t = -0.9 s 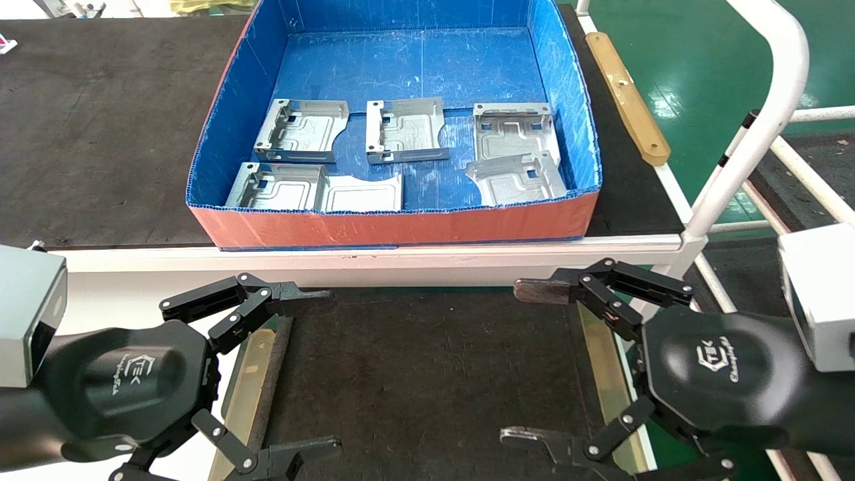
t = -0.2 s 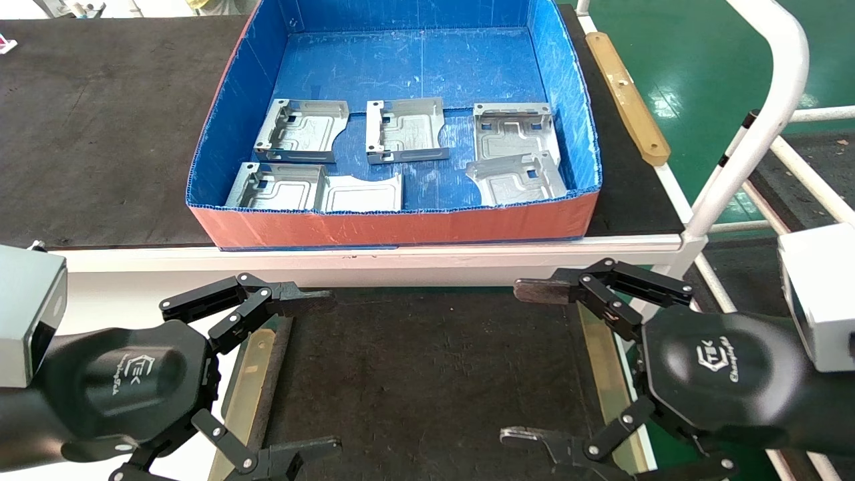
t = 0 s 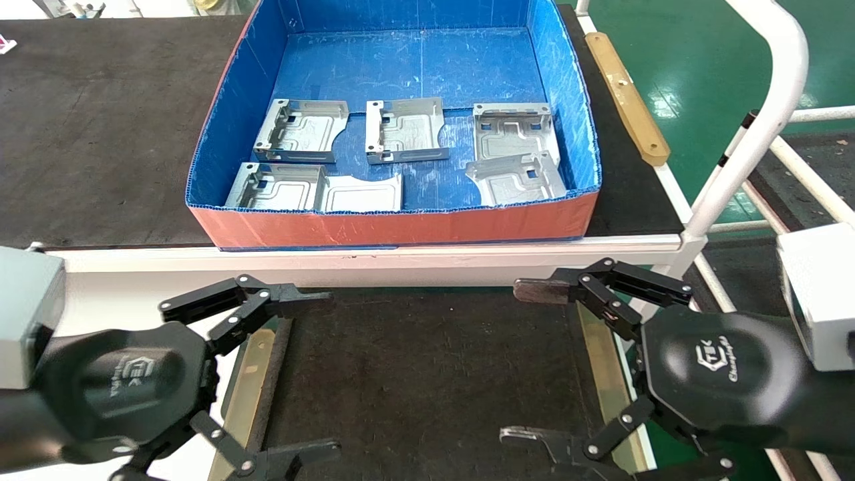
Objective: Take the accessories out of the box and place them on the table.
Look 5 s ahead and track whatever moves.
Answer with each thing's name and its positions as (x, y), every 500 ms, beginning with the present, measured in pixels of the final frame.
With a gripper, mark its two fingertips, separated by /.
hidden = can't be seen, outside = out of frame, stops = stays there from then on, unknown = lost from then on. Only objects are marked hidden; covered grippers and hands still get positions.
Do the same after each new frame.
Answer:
robot's left gripper: (343, 386)/(335, 286) (388, 236)/(361, 171) (358, 106)/(319, 64) (359, 106)/(320, 70) (367, 119)/(328, 87) (375, 124)/(335, 94) (379, 133)/(340, 105) (379, 132)/(341, 105) (377, 128)/(346, 106) (372, 121)/(356, 110) (369, 101)/(362, 96)
robot's right gripper: (543, 414)/(546, 304) (543, 414)/(546, 304) (543, 414)/(546, 304) (543, 414)/(546, 304) (543, 414)/(546, 304) (543, 414)/(546, 304) (543, 414)/(546, 304) (542, 412)/(545, 304) (534, 399)/(537, 313) (524, 373)/(526, 332) (522, 357)/(523, 346)

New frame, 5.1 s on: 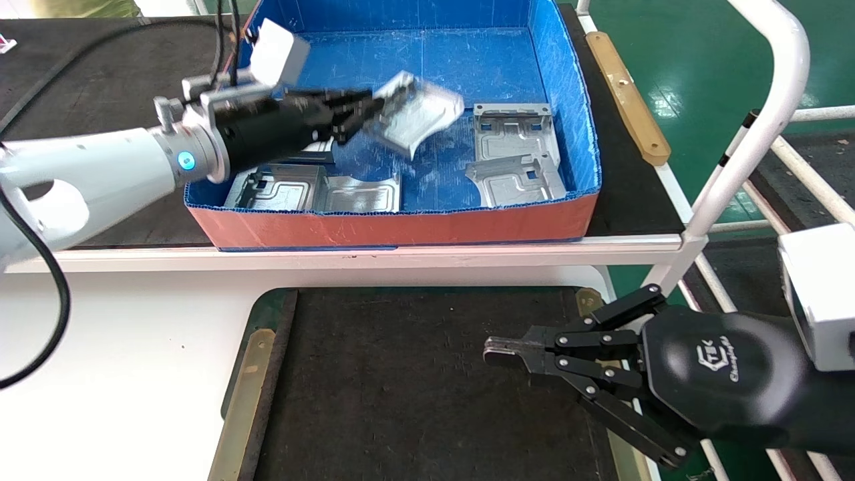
silver metal bracket: (414, 114) (417, 111) (422, 228) (458, 336) (495, 418) (527, 396) (531, 384) (529, 389) stops
robot's left gripper: (369, 89)/(363, 84) (374, 60)/(368, 52) (352, 191)/(349, 180) (402, 321)/(400, 309) (472, 364)/(472, 354) (498, 354)/(497, 346) (506, 348)/(504, 339) (508, 349)/(506, 338) (507, 356)/(504, 332) (493, 353)/(483, 305) unknown
robot's right gripper: (522, 355)/(522, 347) (522, 357)/(523, 346) (524, 374)/(527, 331) (535, 400)/(538, 312) (542, 412)/(545, 304) stops

